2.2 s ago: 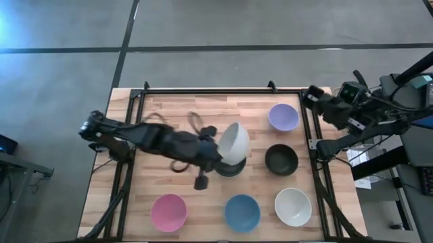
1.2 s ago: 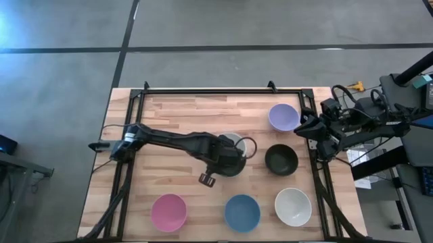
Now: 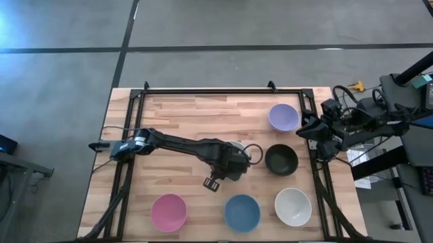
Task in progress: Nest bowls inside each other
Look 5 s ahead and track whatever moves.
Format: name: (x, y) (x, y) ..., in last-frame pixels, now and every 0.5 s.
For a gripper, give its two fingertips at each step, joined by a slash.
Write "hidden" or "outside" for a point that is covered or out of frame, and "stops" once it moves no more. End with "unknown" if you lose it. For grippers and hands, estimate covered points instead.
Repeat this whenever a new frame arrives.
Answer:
white bowl: (233, 158) (228, 157) (228, 157) (229, 160) stops
robot's left gripper: (224, 173)/(224, 173) (230, 165)/(227, 173) (228, 170)/(227, 172) (226, 172)/(226, 174) (224, 173)/(224, 175) (222, 179)/(222, 179) (222, 175)/(222, 175) (219, 177)/(219, 177) (219, 177)/(219, 177) (218, 178)/(218, 178) (221, 173)/(219, 177)
robot's right gripper: (298, 135)/(296, 134) (300, 139)/(298, 138) (296, 141)/(294, 140) (295, 146)/(293, 145) (296, 146)/(294, 145) (296, 146)/(294, 145) (296, 146)/(294, 145) (294, 147)/(292, 145) (294, 150)/(292, 148) (294, 157)/(292, 156) (294, 160)/(292, 159)

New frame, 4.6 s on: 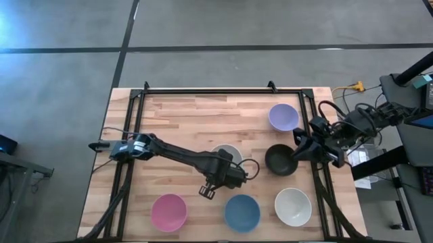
robot's left gripper: (218, 177)/(218, 177) (222, 171)/(220, 176) (234, 141)/(235, 144) (233, 145)/(233, 147) (230, 145)/(230, 147) (228, 136)/(228, 138) (223, 137)/(223, 139) (191, 117)/(191, 120) (185, 103)/(186, 106) (202, 88)/(203, 91) (189, 90)/(190, 93)
robot's right gripper: (294, 159)/(292, 158) (294, 160)/(292, 159) (295, 161)/(293, 160) (295, 161)/(293, 160) (296, 161)/(293, 159) (293, 158)/(291, 157) (270, 145)/(267, 143) (260, 64)/(259, 62) (283, 89)/(284, 88) (279, 116)/(283, 113) (273, 126)/(278, 122)

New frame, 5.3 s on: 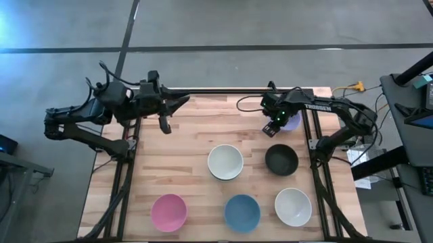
lavender bowl: (285, 117) (280, 116) (257, 95) (229, 132) (222, 146) (220, 155) (223, 160) stops
robot's left gripper: (189, 92)/(190, 95) (186, 111)/(187, 113) (181, 133)/(182, 136) (170, 151)/(169, 153) (164, 155)/(164, 157) (174, 155)/(173, 157) (177, 162)/(177, 164) (173, 169)/(173, 171) (170, 172)/(169, 174) stops
robot's right gripper: (272, 130)/(275, 128) (271, 125)/(271, 125) (265, 105)/(265, 104) (241, 144)/(241, 144) (221, 175)/(221, 175) (227, 172)/(226, 172) (230, 179)/(230, 178) stops

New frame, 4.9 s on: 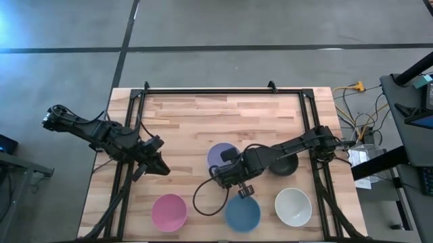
robot's left gripper: (170, 173)/(169, 174) (170, 173)/(170, 175) (170, 174)/(169, 175) (170, 175)/(169, 176) (169, 176)/(168, 177) (169, 176)/(168, 178) (169, 176)/(168, 178) (169, 176)/(169, 178) (169, 176)/(168, 177) (172, 175)/(171, 176) (183, 132)/(183, 135)
robot's right gripper: (231, 176)/(231, 176) (234, 176)/(234, 175) (235, 176)/(235, 176) (234, 178)/(234, 178) (232, 180)/(230, 174) (229, 181)/(229, 180) (230, 180)/(230, 180) (228, 179)/(228, 179) (227, 169)/(227, 169) (251, 147)/(251, 147) (250, 122)/(250, 122)

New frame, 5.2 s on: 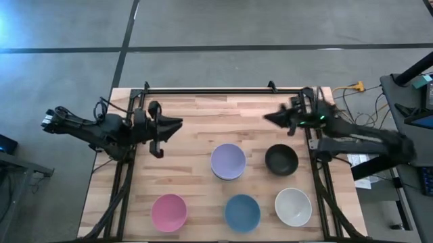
black bowl: (281, 160) (281, 160) (281, 160) (281, 160) (282, 162) (278, 159) (264, 151) (248, 151) (231, 152) (226, 151) (238, 149)
robot's left gripper: (183, 120)/(183, 123) (199, 119)/(200, 122) (206, 113)/(207, 115) (206, 114)/(206, 116) (208, 118)/(208, 120) (205, 123)/(206, 126) (185, 118)/(185, 121) (172, 121)/(171, 124) (172, 127)/(172, 130) (176, 130)/(175, 133) (187, 136)/(187, 139)
robot's right gripper: (263, 116)/(263, 116) (298, 130)/(299, 130) (291, 139)/(294, 135) (288, 151)/(291, 146) (287, 152)/(289, 149) (287, 152)/(287, 152) (264, 134)/(264, 134) (232, 140)/(232, 140) (228, 138)/(228, 138) (240, 139)/(241, 139) (252, 138)/(252, 138)

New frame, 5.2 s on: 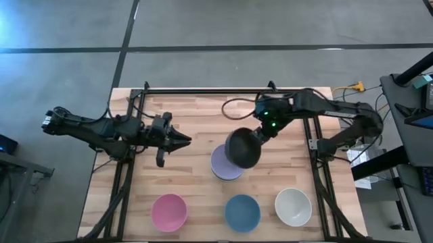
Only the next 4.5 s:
black bowl: (243, 148) (238, 152) (233, 156) (229, 159) stops
robot's left gripper: (192, 139)/(192, 142) (195, 139)/(195, 141) (195, 139)/(195, 141) (195, 139)/(195, 141) (195, 139)/(195, 142) (195, 140)/(194, 142) (198, 143)/(198, 146) (197, 142)/(197, 145) (197, 142)/(197, 145) (176, 178)/(175, 180)
robot's right gripper: (255, 141)/(255, 141) (245, 143)/(245, 143) (234, 143)/(234, 143) (236, 146)/(236, 145) (236, 146)/(238, 142) (235, 148)/(236, 146) (230, 151)/(230, 151) (232, 149)/(232, 149) (234, 148)/(234, 148) (238, 144)/(238, 144)

